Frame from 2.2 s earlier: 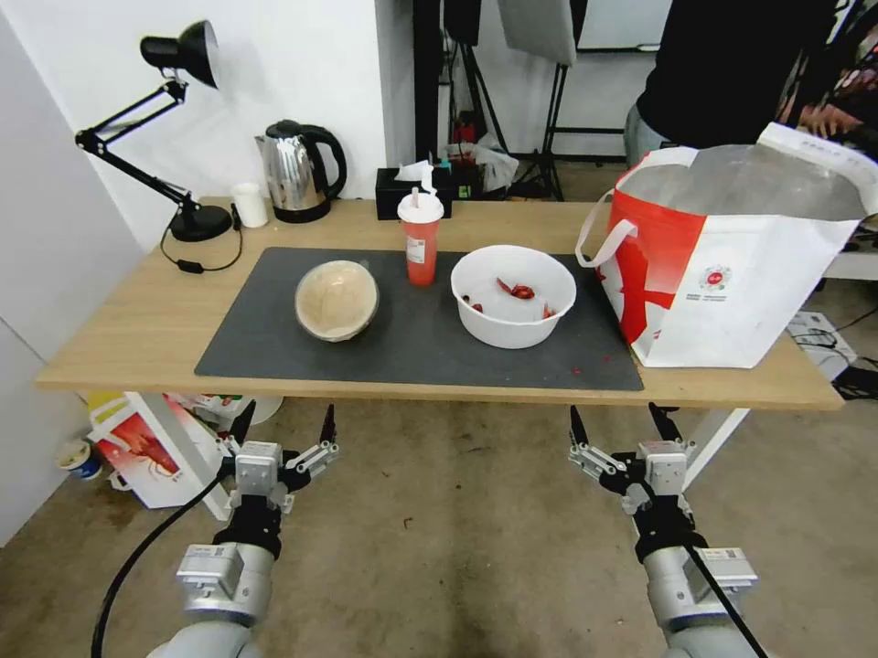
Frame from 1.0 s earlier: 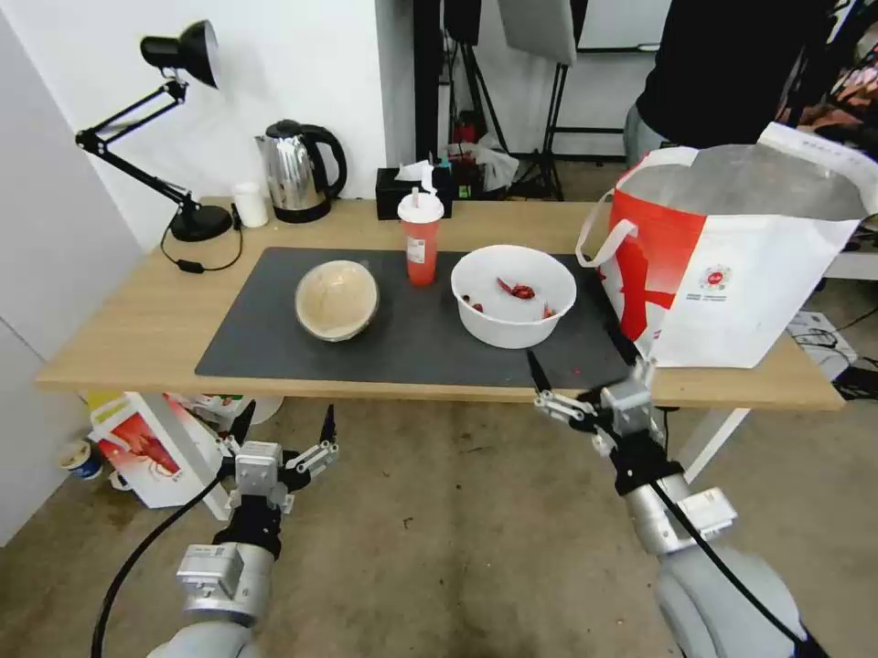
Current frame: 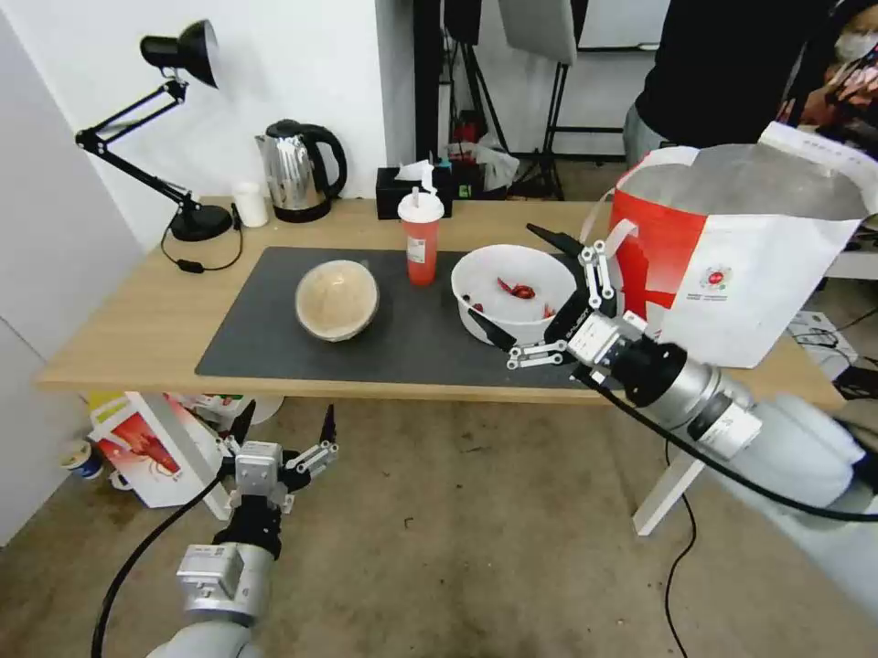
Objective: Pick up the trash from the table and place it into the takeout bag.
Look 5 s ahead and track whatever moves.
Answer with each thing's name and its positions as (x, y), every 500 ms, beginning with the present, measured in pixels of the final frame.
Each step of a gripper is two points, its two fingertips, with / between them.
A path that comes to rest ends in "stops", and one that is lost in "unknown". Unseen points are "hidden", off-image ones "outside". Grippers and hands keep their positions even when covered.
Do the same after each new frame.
right gripper: (468, 308)/(527, 225) (485, 306)/(523, 209) (527, 313)/(546, 213) (545, 314)/(554, 217) (528, 323)/(530, 231) (513, 335)/(507, 248) (471, 347)/(474, 265) (444, 343)/(459, 272) (460, 321)/(477, 253) (481, 314)/(496, 245) (493, 323)/(507, 253)

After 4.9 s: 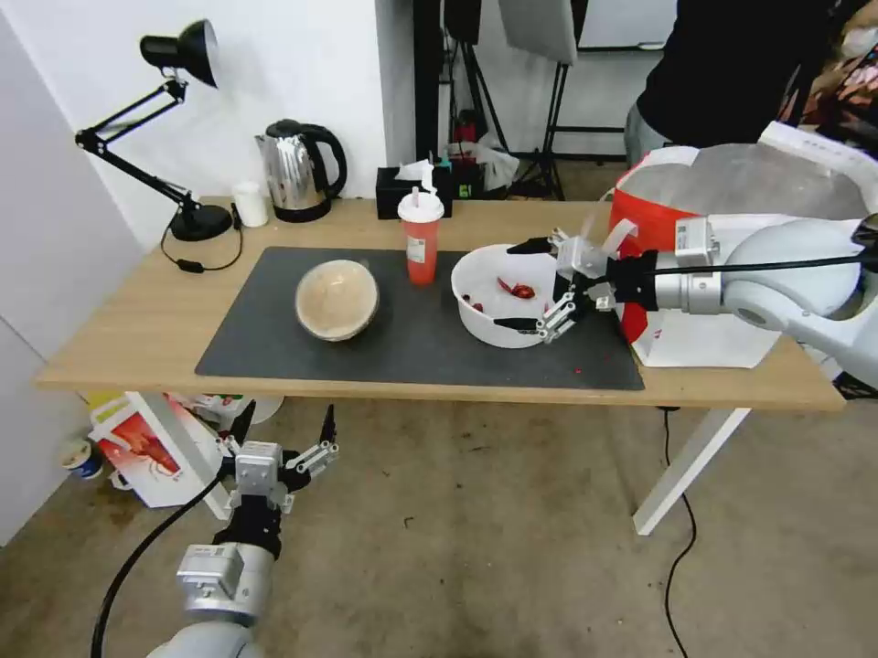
right gripper: (492, 321)/(506, 251) (497, 330)/(508, 260) (501, 336)/(521, 280) (512, 333)/(531, 281) (517, 341)/(531, 291) (509, 345)/(523, 295) (507, 341)/(519, 293) (504, 337)/(515, 292) (502, 333)/(512, 291) (505, 337)/(513, 293) (508, 341)/(514, 296)

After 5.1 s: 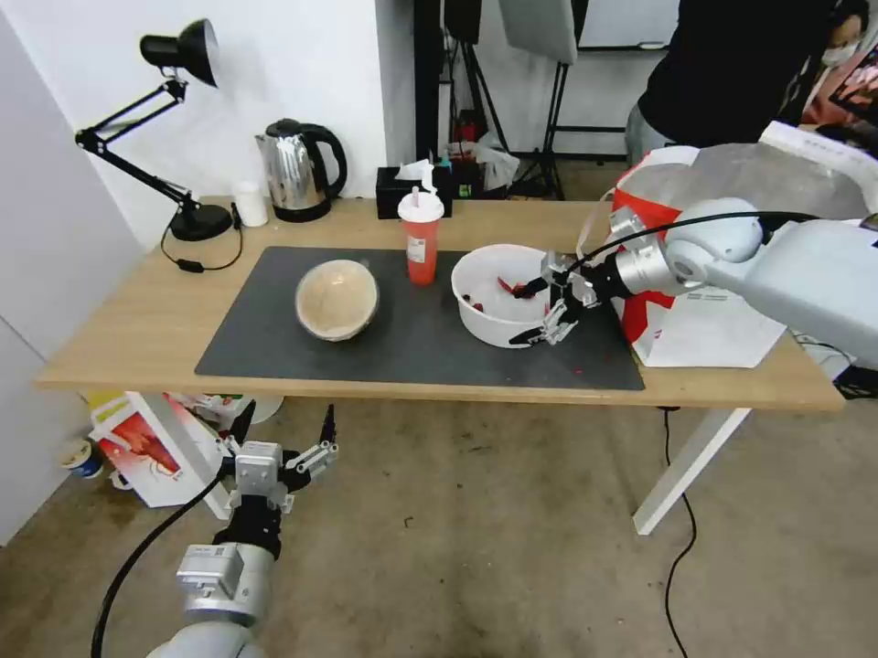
white plastic bowl with food scraps: (513, 296) (513, 296) (513, 296) (513, 296) (514, 295) (513, 294) (512, 295) (520, 276) (524, 240) (526, 201) (528, 162)
right gripper: (509, 341)/(514, 296) (506, 343)/(512, 301) (503, 344)/(509, 305) (499, 345)/(506, 310) (505, 335)/(511, 317) (505, 331)/(517, 316) (503, 325)/(515, 310) (506, 290)/(522, 273) (508, 249)/(526, 231) (509, 208)/(529, 190) (510, 167)/(532, 148)

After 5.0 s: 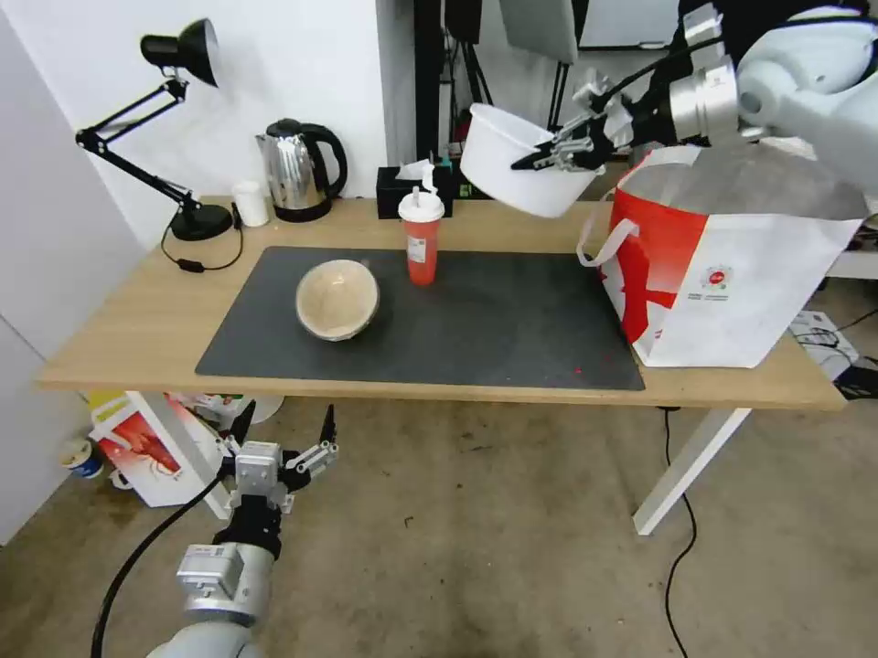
white plastic bowl with food scraps: (528, 162) (565, 119) (624, 84) (686, 85) (710, 128) (709, 165) (706, 181) hidden hidden hidden hidden
right gripper: (510, 167)/(532, 148) (547, 121)/(572, 101) (608, 84)/(635, 62) (670, 86)/(700, 64) (693, 131)/(723, 112) (692, 166)/(720, 151) (690, 182)/(718, 168) (688, 189)/(703, 164) (689, 117)/(711, 80) (667, 32)/(739, 15) (624, 36)/(733, 45)

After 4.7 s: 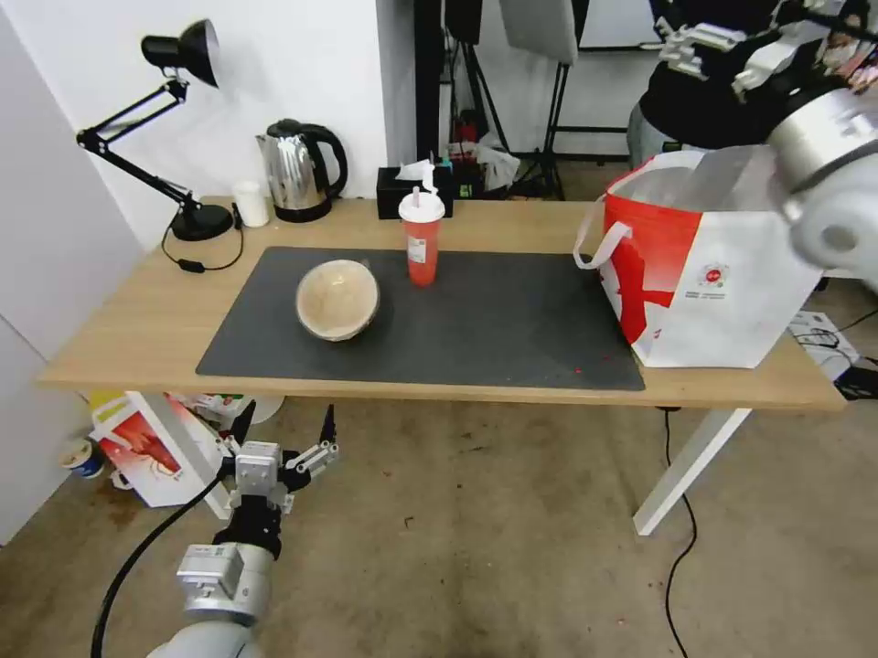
right gripper: (652, 0)/(755, 0) (606, 60)/(719, 75) (601, 136)/(702, 149) (596, 212)/(685, 222) (582, 268)/(671, 272) (599, 308)/(690, 318) (607, 355)/(700, 370) (599, 391)/(696, 404) (585, 408)/(680, 417) (577, 414)/(670, 419) (571, 418)/(662, 421)

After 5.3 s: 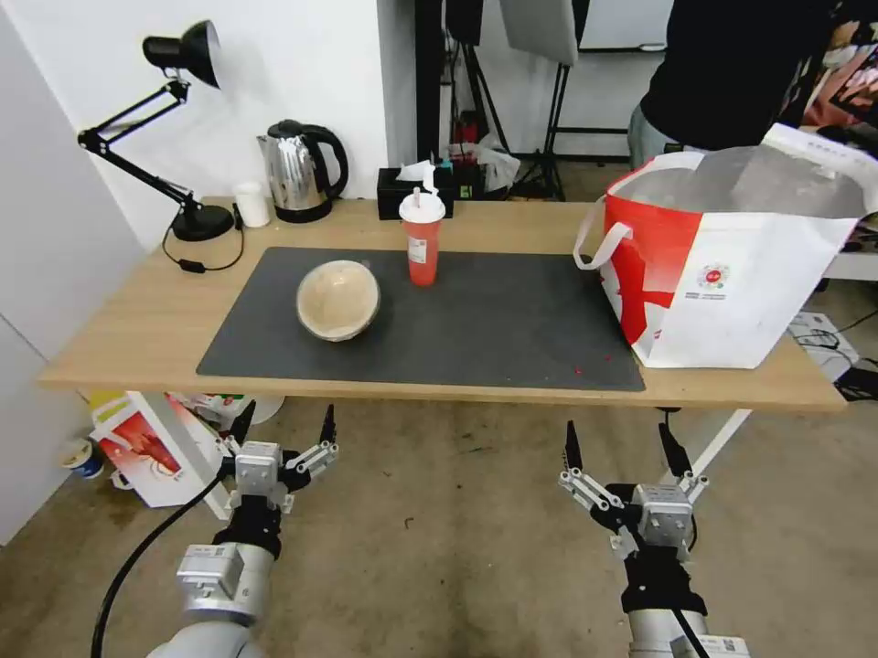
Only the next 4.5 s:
right gripper: (569, 419)/(660, 422) (545, 384)/(637, 373) (460, 296)/(534, 259) (464, 259)/(531, 237) (461, 253)/(527, 228) (459, 246)/(522, 220) (453, 239)/(513, 209) (435, 229)/(484, 195) (416, 229)/(458, 195) (410, 226)/(451, 193)

